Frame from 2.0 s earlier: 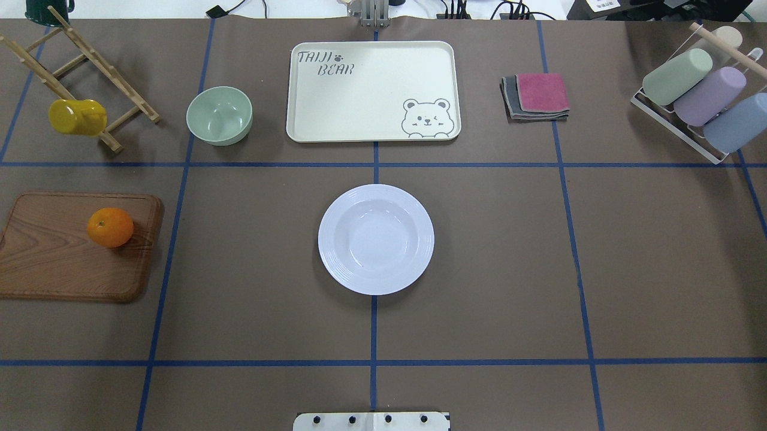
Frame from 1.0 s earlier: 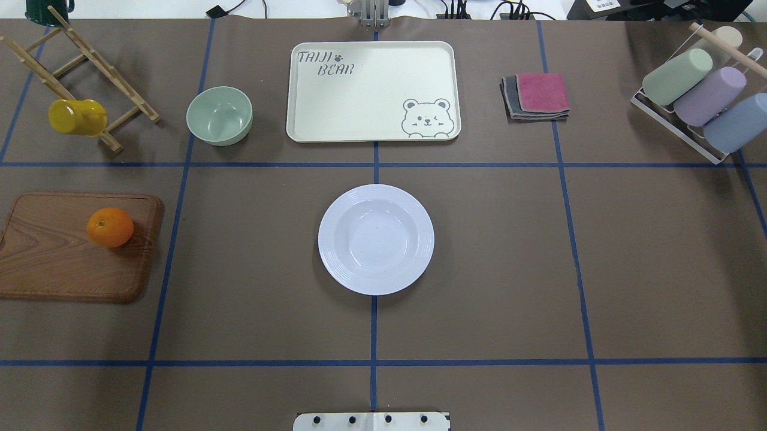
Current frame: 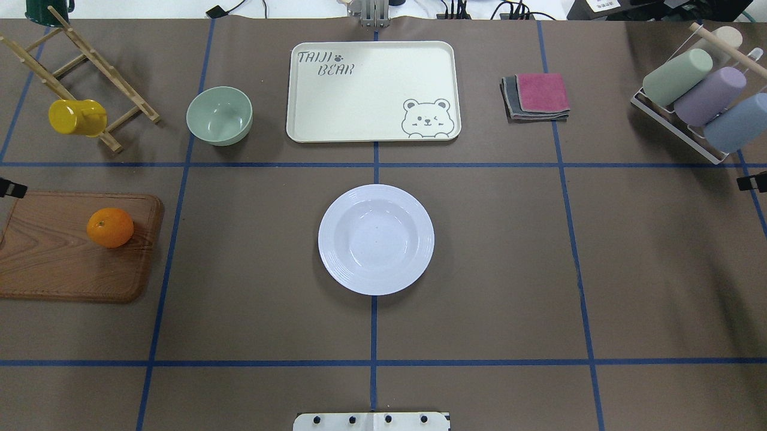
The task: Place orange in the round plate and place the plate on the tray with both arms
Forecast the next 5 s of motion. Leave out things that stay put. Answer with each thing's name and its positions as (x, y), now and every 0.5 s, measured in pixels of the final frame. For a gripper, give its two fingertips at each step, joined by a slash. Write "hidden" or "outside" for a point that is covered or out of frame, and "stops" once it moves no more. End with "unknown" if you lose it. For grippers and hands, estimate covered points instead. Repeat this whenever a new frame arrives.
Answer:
orange: (110, 227) (110, 227) (110, 227) (110, 227) (125, 225) (193, 215) (289, 210) (356, 220) (382, 230) stops
robot's left gripper: outside/(24, 193) (62, 192)/(102, 205) (90, 210)/(130, 223) (93, 218)/(132, 231) (102, 221)/(134, 232) (149, 204)/(185, 212) (274, 206)/(313, 208) (343, 216)/(381, 214) (367, 232)/(403, 230) (362, 219)/(407, 218) (284, 196)/(331, 203)
robot's right gripper: (738, 183)/outside (705, 192)/(747, 180) (704, 193)/(746, 182) (704, 194)/(746, 182) (704, 194)/(746, 183) (702, 192)/(743, 181) (695, 186)/(737, 179) (686, 181)/(728, 176) (686, 181)/(727, 176) (683, 180)/(725, 175) (638, 176)/(678, 179)

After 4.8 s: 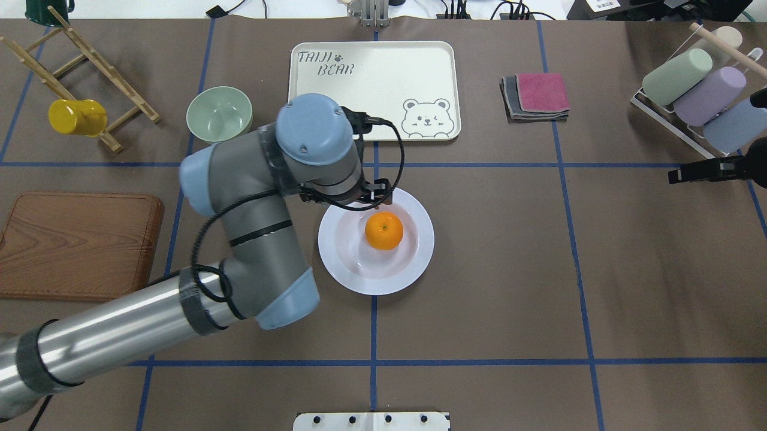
orange: (383, 231) (383, 231) (383, 231) (383, 231) (383, 231) (383, 231) (383, 231) (383, 229) (381, 224) (378, 206) (373, 157)
white round plate: (376, 239) (376, 239) (376, 239) (376, 239) (376, 239) (376, 239) (376, 239) (376, 238) (373, 234) (370, 217) (364, 166)
robot's left gripper: (331, 204)/(377, 206) (198, 179)/(246, 195) (23, 138)/(67, 164) outside outside outside outside stops
robot's right gripper: (667, 178)/(708, 175) (589, 180)/(628, 192) (502, 204)/(538, 227) (461, 233)/(494, 260) (438, 262)/(465, 292) (412, 273)/(434, 305) (398, 257)/(420, 287) (395, 252)/(410, 273) (397, 253)/(405, 265) (397, 246)/(399, 250) (394, 209)/(395, 213)

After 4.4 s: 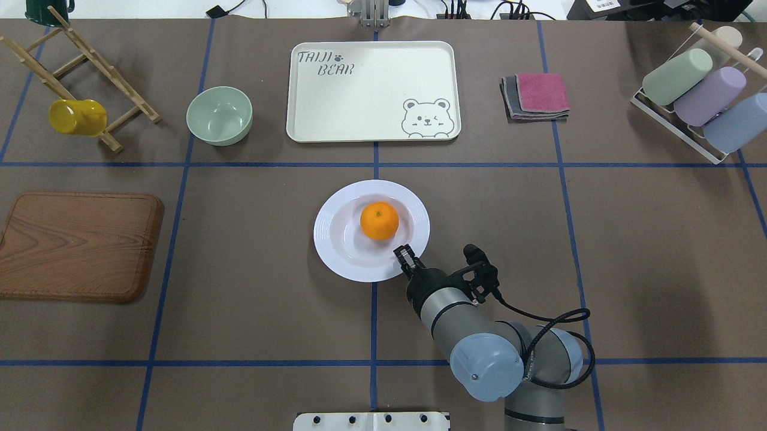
orange: (380, 220) (374, 171) (369, 122) (365, 76) (372, 67) (376, 67) stops
white round plate: (372, 231) (366, 181) (360, 130) (357, 83) (368, 75) (376, 79) stops
robot's right gripper: (398, 250)/(401, 255) (394, 225)/(396, 229) (385, 163)/(387, 167) (372, 108)/(373, 112) (388, 96)/(390, 100) (383, 89)/(387, 109) (384, 92)/(403, 130) (422, 123)/(462, 149) (539, 125)/(590, 129) (708, 132)/(759, 122) outside

